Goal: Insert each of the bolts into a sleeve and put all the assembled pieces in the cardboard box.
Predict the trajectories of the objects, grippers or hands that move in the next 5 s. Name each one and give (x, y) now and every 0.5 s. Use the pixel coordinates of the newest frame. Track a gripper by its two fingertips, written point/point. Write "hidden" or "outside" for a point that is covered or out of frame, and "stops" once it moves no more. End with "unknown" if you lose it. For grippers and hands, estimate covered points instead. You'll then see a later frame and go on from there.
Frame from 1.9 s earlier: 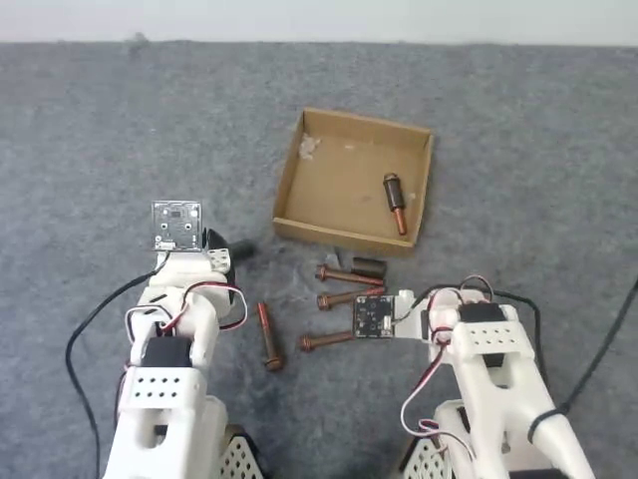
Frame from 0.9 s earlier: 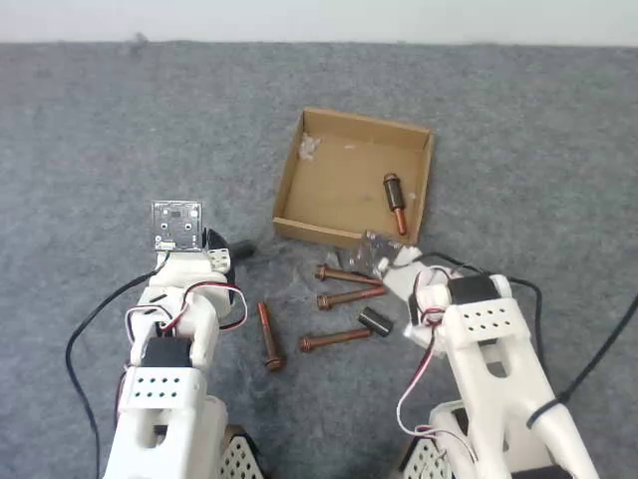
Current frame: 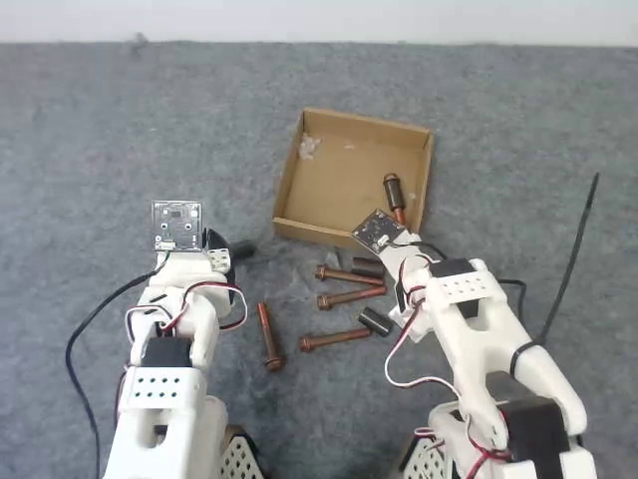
copper bolt: (268, 337) (268, 337) (268, 337) (268, 337) (268, 337) (268, 337) (269, 337) (270, 337) (269, 338) (263, 338) (251, 334)
left gripper: (202, 230)/(210, 229) (202, 230)/(210, 229) (202, 230)/(210, 229) (217, 242)/(233, 240) (231, 253)/(255, 251) (240, 287)/(270, 288) (247, 311)/(275, 317) (254, 322)/(280, 332) (250, 322)/(276, 332) (245, 318)/(270, 327) (248, 318)/(268, 330)

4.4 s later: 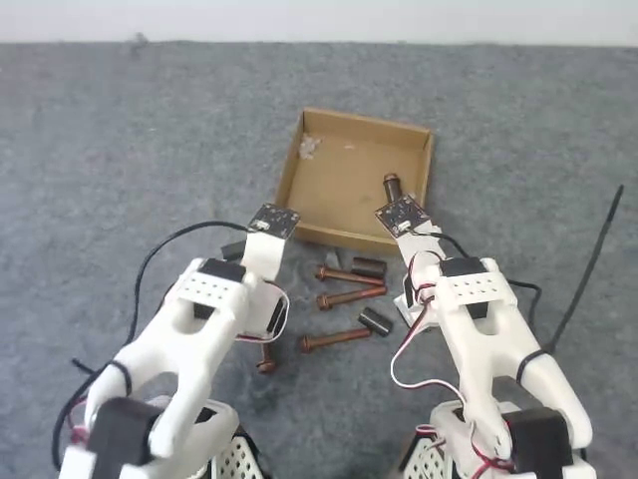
copper bolt: (266, 338) (251, 334) hidden hidden (285, 332) hidden hidden hidden (276, 315) stops
copper bolt: (335, 339) (335, 339) (335, 339) (337, 346) (340, 352) stops
left gripper: (245, 318)/(271, 327) (245, 317)/(266, 327) (259, 320)/(275, 339) (268, 321)/(284, 344) (264, 322)/(281, 345) (258, 323)/(272, 348) (256, 317)/(268, 343) (251, 308)/(268, 327) (245, 299)/(270, 308) (239, 301)/(262, 315) (239, 303)/(258, 322)

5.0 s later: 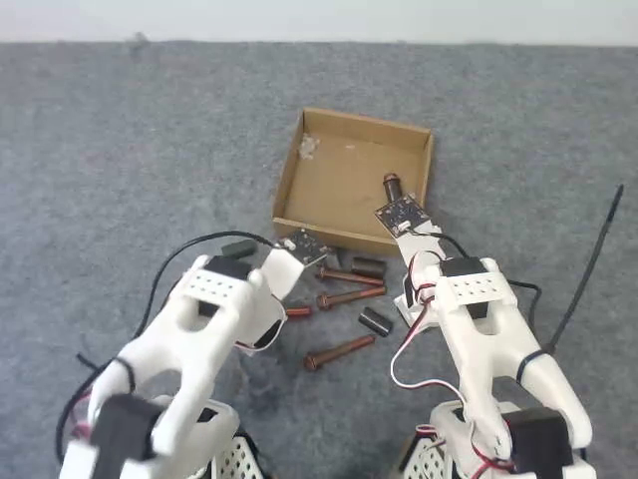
copper bolt: (276, 315) (276, 300) hidden (276, 292) (276, 292) (275, 291) (274, 290) (269, 290) (262, 294) (252, 287) (246, 280)
left gripper: (239, 303)/(258, 322) (246, 291)/(269, 300) (259, 288)/(286, 294) (258, 291)/(287, 290) (253, 291)/(282, 286) (252, 290)/(280, 285) (251, 288)/(278, 284) (251, 284)/(272, 281) (254, 280)/(269, 280) (246, 270)/(260, 270) (239, 263)/(253, 263)
right gripper: (424, 310)/(442, 302) (424, 310)/(442, 302) (424, 310)/(442, 302) (424, 310)/(442, 302) (424, 310)/(442, 302) (424, 310)/(442, 302) (424, 310)/(442, 302) (424, 310)/(442, 302) (424, 310)/(442, 302) (424, 300)/(443, 295) (401, 283)/(421, 280)

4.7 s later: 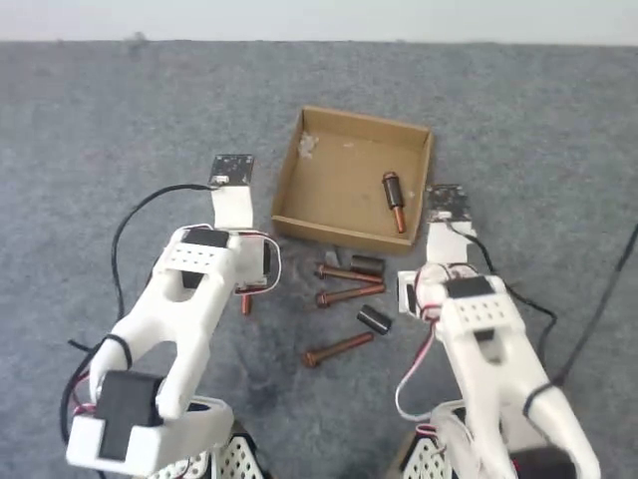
copper bolt: (246, 280) (246, 279) (246, 278) (246, 277) (247, 276) (247, 273) (259, 241) (279, 199) (301, 191) (322, 200) (329, 205)
left gripper: (239, 263)/(253, 263) (239, 262)/(253, 262) (239, 261)/(253, 261) (239, 260)/(253, 260) (240, 259)/(254, 259) (240, 256)/(254, 256) (251, 224)/(264, 224) (271, 181)/(285, 183) (293, 174)/(307, 176) (314, 184)/(328, 187) (322, 190)/(335, 194)
right gripper: (424, 292)/(444, 290) (385, 277)/(406, 273) (347, 261)/(368, 257) (319, 262)/(339, 256) (311, 271)/(331, 262) (313, 261)/(334, 253) (317, 255)/(338, 248) stops

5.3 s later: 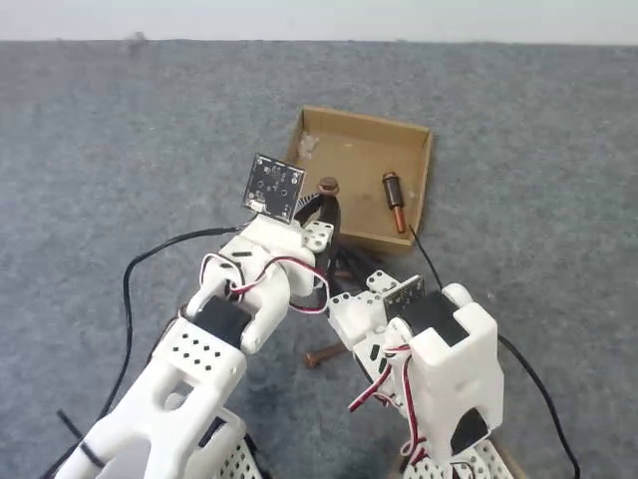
copper bolt: (327, 208) (334, 212) (335, 217) (335, 221) (332, 223) (330, 239) (333, 251) (335, 256) (337, 260) (342, 263) (356, 265)
dark metal sleeve: hidden hidden hidden hidden hidden (331, 254) (334, 252) (336, 254) (338, 256) (342, 259) (355, 260)
left gripper: (320, 194)/(333, 198) (328, 199)/(341, 203) (329, 203)/(342, 207) (329, 207)/(342, 211) (326, 209)/(339, 213) (323, 226)/(336, 230) (317, 231)/(335, 237) (286, 235)/(302, 240) (248, 239)/(260, 241) (217, 242)/(226, 242) (213, 238)/(222, 238)
right gripper: (317, 254)/(338, 247) (318, 254)/(339, 247) (318, 254)/(339, 247) (318, 255)/(339, 248) (320, 256)/(341, 249) (321, 255)/(342, 248) (324, 253)/(345, 246) (326, 254)/(347, 247) (327, 256)/(348, 248) (331, 258)/(352, 250) (346, 260)/(366, 252)

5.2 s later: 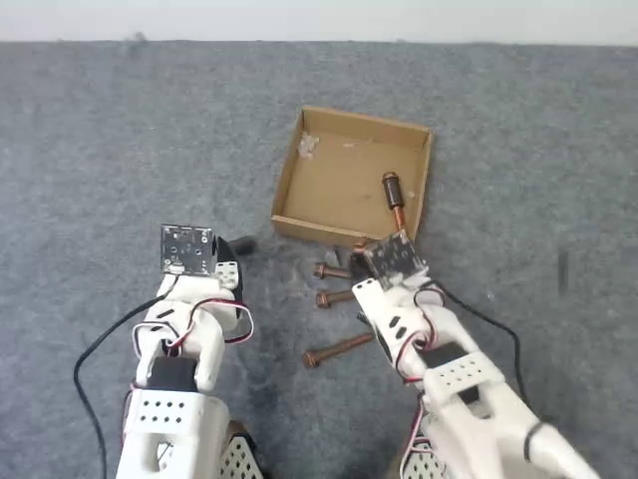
copper bolt: (362, 265) hidden hidden (388, 181) (375, 186) (335, 195) (339, 194) (352, 192) stops
dark metal sleeve: (361, 260) hidden hidden (386, 172) (373, 176) (332, 185) (336, 184) (350, 182) stops
preassembled bolt with sleeve: (395, 201) (395, 201) (395, 201) (395, 201) (396, 202) (392, 202) (372, 205) stops
left gripper: (211, 237)/(220, 237) (211, 242)/(220, 243) (210, 247)/(219, 249) (210, 247)/(219, 249) (210, 247)/(219, 249) (210, 247)/(219, 249) (210, 248)/(219, 249) (210, 249)/(219, 250) (207, 253)/(216, 254) (209, 259)/(218, 260) (209, 259)/(218, 260)
right gripper: (352, 260)/(372, 253) (375, 227)/(394, 222) (390, 195)/(409, 192) (378, 176)/(397, 172) (377, 177)/(400, 172) (383, 188)/(409, 182) (385, 233)/(410, 225) (377, 302)/(400, 289) (374, 322)/(394, 305) (371, 328)/(390, 309) (366, 335)/(383, 312)

